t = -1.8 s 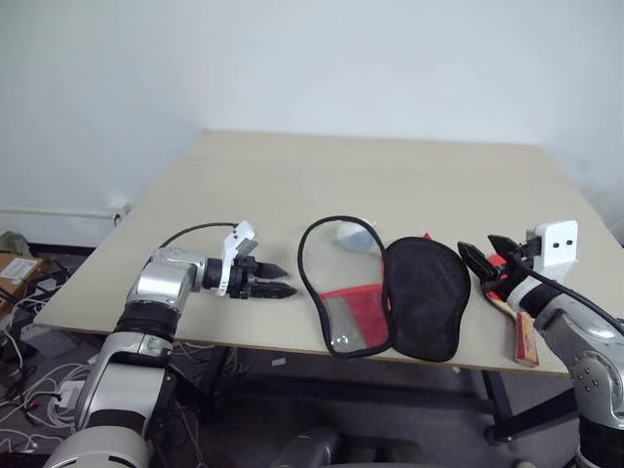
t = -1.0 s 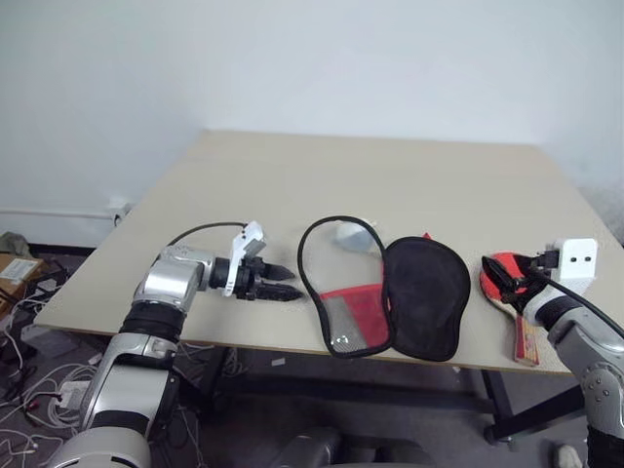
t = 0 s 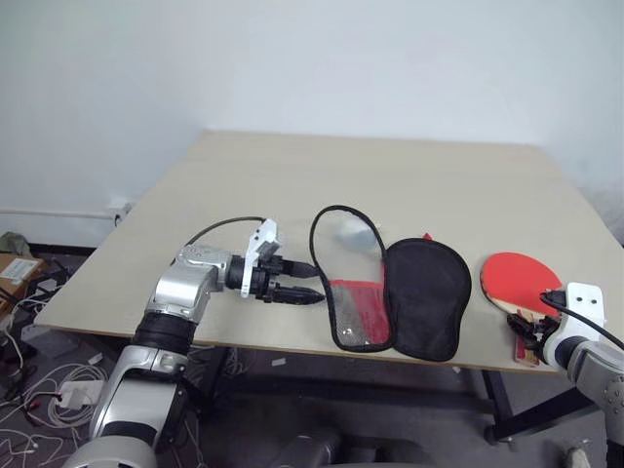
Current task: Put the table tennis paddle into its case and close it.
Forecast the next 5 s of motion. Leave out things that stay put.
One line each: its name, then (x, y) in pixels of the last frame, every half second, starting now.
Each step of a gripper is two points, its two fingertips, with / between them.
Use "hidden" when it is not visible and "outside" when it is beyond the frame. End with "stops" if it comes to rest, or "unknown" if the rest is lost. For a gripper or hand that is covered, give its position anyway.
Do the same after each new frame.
red table tennis paddle: (520, 292) (519, 292) (495, 243) (451, 252) (432, 276) (427, 279) (423, 281) stops
red and black paddle case: (390, 288) (390, 288) (389, 288) (387, 289) (387, 287) (382, 287) (381, 287) (382, 285) (384, 283) (417, 281) (420, 288)
left gripper: (325, 297)/(321, 272) (328, 301)/(325, 275) (326, 303)/(322, 278) (325, 305)/(321, 280) (329, 306)/(325, 280) (332, 305)/(327, 280) (328, 306)/(323, 282) (332, 304)/(328, 279) (336, 299)/(331, 274) (403, 294)/(403, 268) (394, 271)/(387, 256)
right gripper: (508, 317)/(541, 320) (510, 326)/(531, 326) (487, 279)/(508, 279) (447, 285)/(467, 284) (429, 309)/(449, 307) (426, 314)/(446, 312) (408, 314)/(436, 308) (401, 294)/(446, 293) (439, 254)/(482, 256) (526, 191)/(570, 204) (488, 234)/(531, 243)

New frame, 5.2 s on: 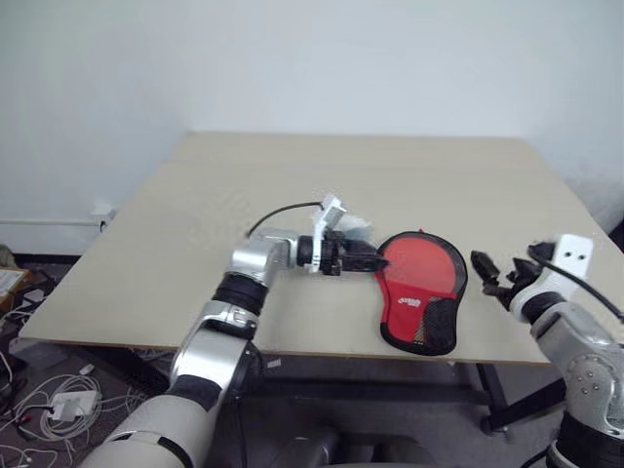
red table tennis paddle: (419, 279) (424, 279) (429, 280) (428, 280) (410, 284) (401, 297) (398, 310) (399, 316) stops
red and black paddle case: (421, 292) (427, 292) (432, 293) (430, 294) (412, 298) (403, 313) (401, 328) (401, 335) stops
blue and white plush keychain: (349, 234) (354, 236) (356, 238) (355, 238) (353, 236) (348, 244) (343, 255) (343, 260) (344, 261) (349, 262) (352, 262)
left gripper: (390, 262)/(380, 252) (394, 273)/(386, 266) (413, 285)/(407, 279) (414, 296)/(410, 290) (390, 303)/(385, 297) (376, 314)/(371, 307) (368, 324)/(364, 318) (359, 305)/(353, 299) (363, 247)/(354, 243) (368, 253)/(360, 249) (372, 258)/(365, 254)
right gripper: (473, 252)/(515, 258) (463, 260)/(503, 265) (465, 259)/(506, 265) (466, 259)/(507, 265) (466, 259)/(507, 266) (465, 262)/(506, 269) (463, 262)/(505, 268) (445, 262)/(486, 265) (405, 262)/(444, 261) (391, 279)/(427, 274) (382, 291)/(416, 283)

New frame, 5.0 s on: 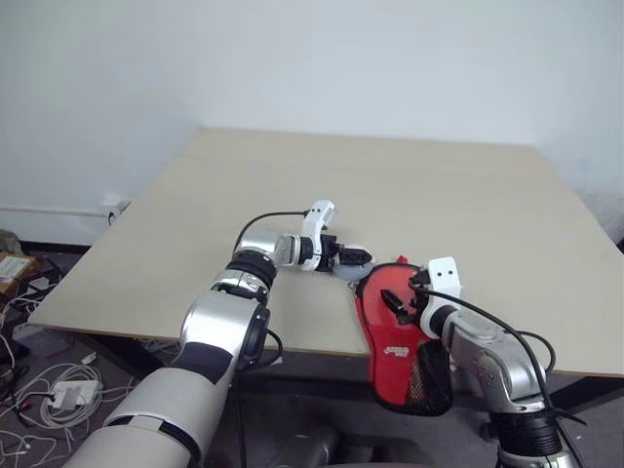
blue and white plush keychain: (352, 262) (355, 264) (358, 254) (386, 225) (409, 225) (409, 260) (408, 273) (409, 272) (411, 270) (414, 267) (420, 262)
left gripper: (372, 258)/(365, 254) (368, 263)/(363, 256) (365, 250)/(360, 246) (392, 221)/(386, 217) (415, 223)/(409, 217) (437, 246)/(419, 231) (420, 259)/(405, 239) (379, 291)/(373, 267) (389, 313)/(386, 287) (393, 324)/(388, 296) (397, 331)/(390, 302)
right gripper: (382, 291)/(416, 283) (384, 290)/(417, 282) (385, 292)/(418, 284) (385, 295)/(418, 287) (386, 297)/(419, 290) (383, 311)/(417, 297) (389, 310)/(423, 293) (407, 282)/(440, 267) (405, 273)/(434, 260) (410, 268)/(432, 257) (419, 262)/(432, 255)

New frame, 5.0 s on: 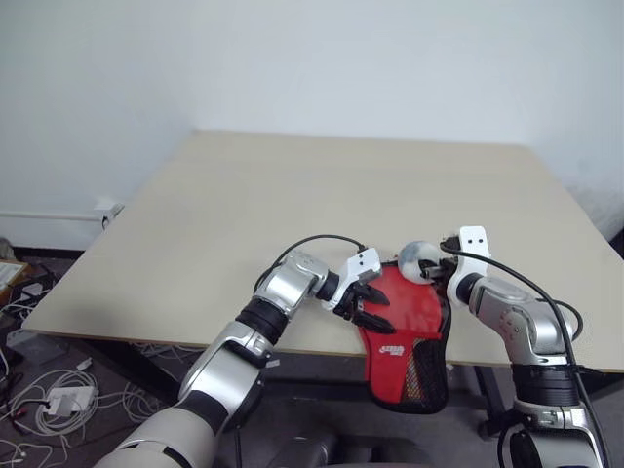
red table tennis paddle: (400, 318) (406, 319) (415, 323) (420, 328) (424, 335) (428, 337) (430, 339) (432, 339) (431, 339) (427, 335) (419, 333)
red and black paddle case: (402, 335) (408, 336) (417, 340) (421, 347) (423, 354) (426, 356) (428, 359) (431, 360) (431, 359) (426, 355) (420, 353)
blue and white plush keychain: (420, 262) (471, 282) (507, 347) (503, 396) (499, 439) (478, 459) hidden (462, 464) (434, 452) hidden (431, 455)
left gripper: (397, 331)/(390, 302) (398, 332)/(391, 304) (403, 336)/(397, 308) (406, 341)/(401, 314) (410, 347)/(404, 318) (415, 350)/(409, 322) (420, 354)/(413, 328) (423, 356)/(416, 330) (424, 354)/(416, 328) (419, 344)/(410, 321) (406, 313)/(399, 292)
right gripper: (419, 262)/(432, 255) (471, 283)/(483, 275) (507, 347)/(521, 339) (501, 398)/(517, 389) (497, 446)/(513, 436) (479, 466)/(494, 457) (468, 466)/(484, 466) (458, 466)/(484, 433) (486, 338)/(516, 316) (469, 304)/(496, 306) (450, 309)/(471, 311)

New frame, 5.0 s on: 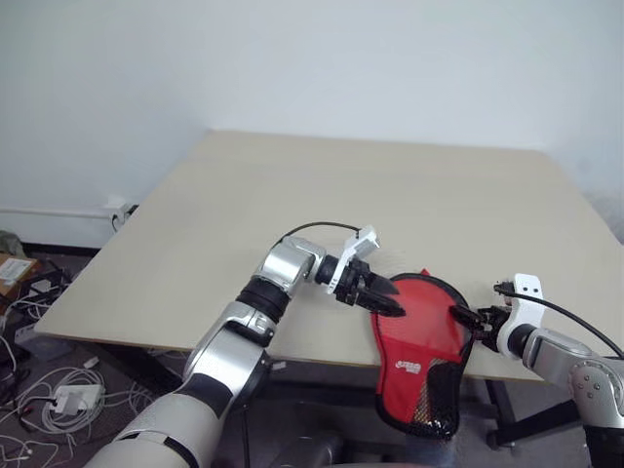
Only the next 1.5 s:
red table tennis paddle: (419, 333) (414, 331) (426, 268) (424, 254)
red and black paddle case: (420, 353) (416, 350) (426, 279) (422, 261)
blue and white plush keychain: (431, 455) (449, 466) (450, 402) (443, 381)
left gripper: (406, 313)/(399, 292) (395, 296)/(388, 280) (375, 332)/(371, 313) (375, 333)/(370, 313)
right gripper: (450, 309)/(471, 311) (453, 308)/(460, 312) (462, 242)/(468, 246) (457, 222)/(463, 227)

